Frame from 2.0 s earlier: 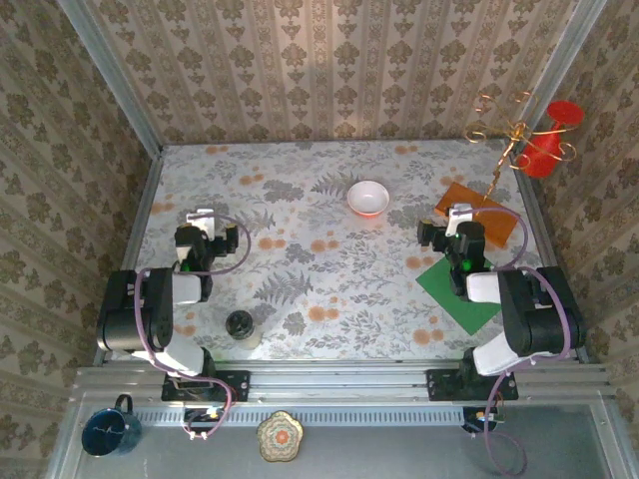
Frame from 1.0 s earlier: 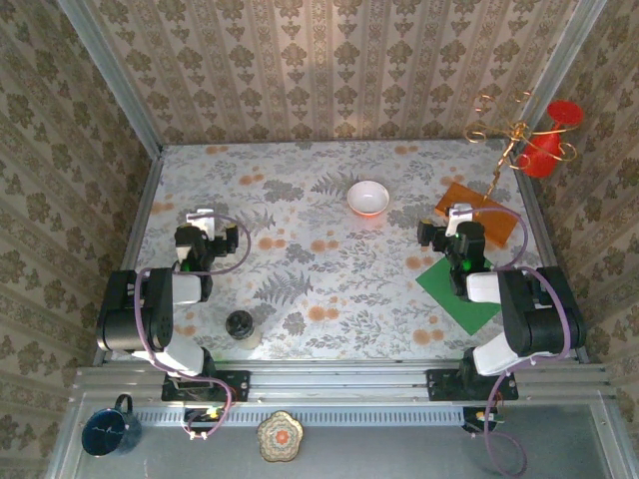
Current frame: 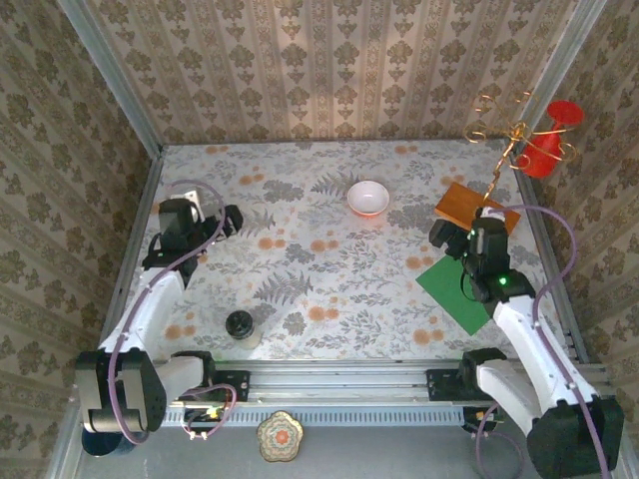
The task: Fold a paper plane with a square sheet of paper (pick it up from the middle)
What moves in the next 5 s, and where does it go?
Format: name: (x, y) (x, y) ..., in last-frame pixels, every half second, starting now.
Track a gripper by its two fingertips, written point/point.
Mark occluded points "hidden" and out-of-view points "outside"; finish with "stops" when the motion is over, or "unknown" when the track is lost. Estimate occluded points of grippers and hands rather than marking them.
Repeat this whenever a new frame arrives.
green paper sheet: (466, 285) (466, 285) (466, 285) (444, 283) (401, 279) (379, 279) (360, 278) (360, 278) (355, 275) (351, 274) (347, 272)
robot's left gripper: (204, 223)/(235, 212) (265, 235)/(293, 230) (277, 236)/(303, 230) (285, 231)/(309, 224) (273, 234)/(296, 224) (303, 245)/(327, 241) (338, 267)/(359, 265) (339, 269)/(360, 267) (337, 269)/(360, 266) (333, 268)/(357, 265) (326, 269)/(350, 266)
robot's right gripper: (443, 224)/(477, 239) (434, 258)/(460, 276) (434, 263)/(457, 278) (420, 268)/(444, 281) (333, 273)/(357, 277) (378, 264)/(398, 274) (385, 277)/(399, 284) (384, 278)/(395, 283) (378, 275)/(388, 280) (375, 272)/(384, 277) (373, 273)/(382, 277)

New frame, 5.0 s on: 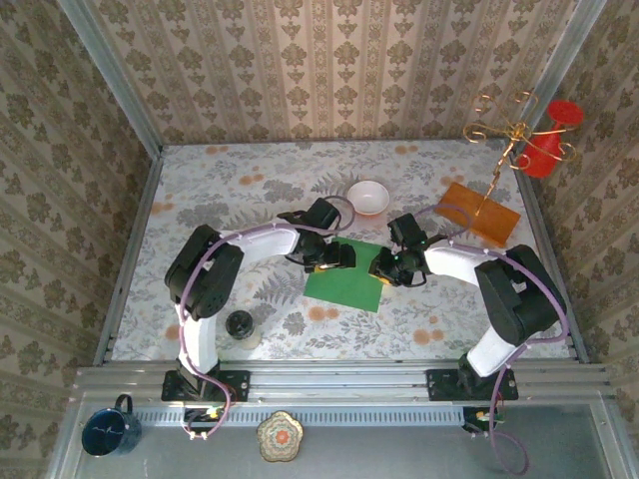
green paper sheet: (347, 272) (341, 267) (333, 264) (331, 249) (328, 234) (329, 223) (341, 233) (353, 242) (359, 253) (344, 268) (344, 267)
robot's left gripper: (326, 269)/(350, 266) (325, 268)/(351, 263) (320, 266)/(338, 260) (311, 240)/(322, 236) (320, 220)/(328, 216) (314, 224)/(321, 219) (312, 223)/(320, 217) (258, 230)/(276, 215) (256, 247)/(277, 232) (279, 263)/(301, 252) (305, 271)/(325, 264)
robot's right gripper: (373, 273)/(382, 277) (363, 267)/(371, 271) (349, 263)/(356, 266) (368, 242)/(381, 249) (343, 221)/(354, 230) (341, 218)/(347, 223) (346, 221)/(347, 222) (379, 211)/(380, 212) (345, 233)/(346, 233) (338, 261)/(338, 261) (350, 260)/(350, 260)

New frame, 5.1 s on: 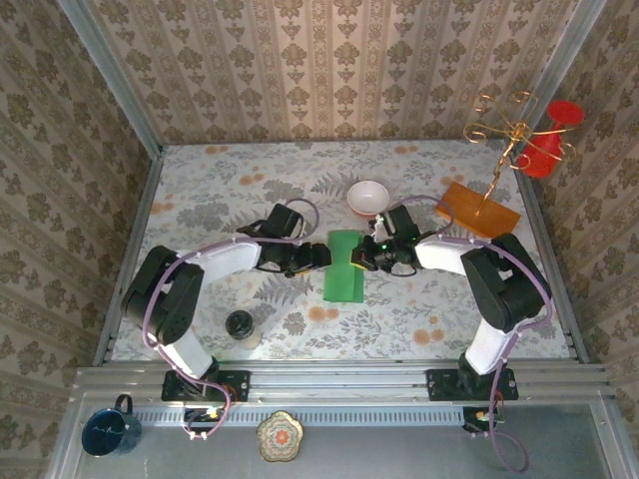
robot's left gripper: (309, 269)/(329, 263) (322, 266)/(337, 263) (324, 267)/(335, 265) (323, 270)/(335, 268) (322, 271)/(336, 269) (322, 271)/(337, 269) (322, 272)/(337, 270) (322, 272)/(337, 270) (322, 272)/(337, 270) (323, 271)/(338, 270) (334, 255)/(345, 253)
robot's right gripper: (351, 260)/(352, 260) (356, 260)/(357, 261) (358, 260)/(363, 263) (372, 246)/(378, 248) (370, 248)/(377, 251) (367, 251)/(372, 253) (365, 253)/(369, 255) (363, 256)/(367, 258) (357, 265)/(360, 266) (358, 269)/(359, 269) (359, 271)/(360, 271)

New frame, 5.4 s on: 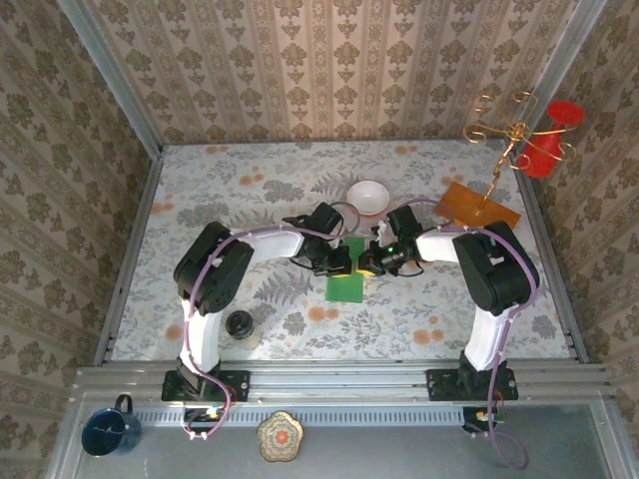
robot's left gripper: (347, 273)/(350, 273) (346, 271)/(348, 270) (321, 271)/(323, 271) (350, 263)/(352, 262) (318, 257)/(320, 256) (349, 251)/(351, 250) (331, 249)/(333, 248) (335, 244)/(337, 243) (335, 240)/(336, 239) (319, 225)/(320, 224) (341, 239)/(342, 238)

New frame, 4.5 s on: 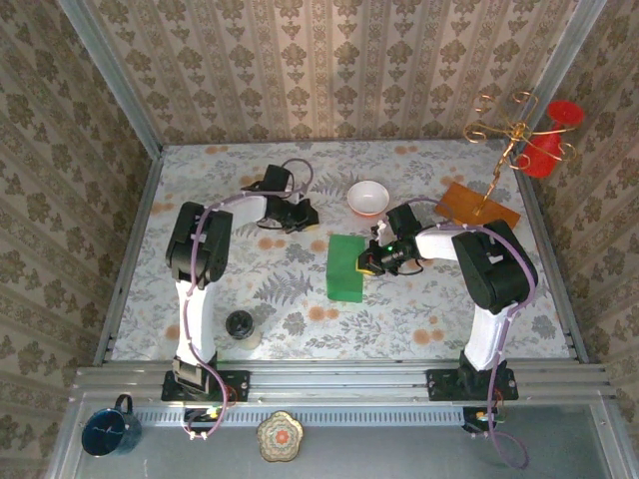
robot's left gripper: (318, 224)/(320, 223) (341, 239)/(343, 238) (318, 225)/(320, 224) (346, 274)/(348, 274) (336, 280)/(337, 280) (319, 288)/(320, 288) (338, 276)/(340, 275) (333, 289)/(334, 289) (326, 301)/(328, 301) (316, 274)/(320, 273) (330, 261)/(337, 258)
robot's right gripper: (359, 272)/(360, 273) (359, 273)/(360, 273) (360, 273)/(360, 273) (360, 272)/(360, 273) (360, 272)/(360, 273) (360, 272)/(360, 273) (360, 272)/(360, 273) (359, 272)/(360, 273) (359, 272)/(360, 272) (356, 263)/(360, 265) (370, 253)/(386, 261)

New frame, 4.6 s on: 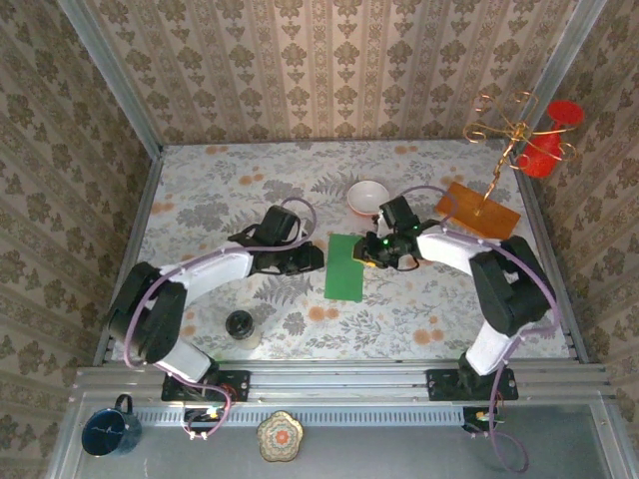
robot's left gripper: (319, 265)/(324, 264) (332, 260)/(338, 257) (331, 261)/(337, 259) (329, 262)/(335, 259) (329, 262)/(335, 259) (330, 262)/(335, 259) (330, 254)/(337, 252) stops
robot's right gripper: (356, 256)/(364, 259) (374, 261)/(390, 270) (367, 267)/(380, 275) (356, 286)/(366, 292) (355, 288)/(361, 292) (355, 286)/(359, 289) (361, 292)/(362, 292) (358, 286)/(358, 286) (347, 274)/(348, 275) (340, 272)/(340, 272) (338, 267)/(339, 268)

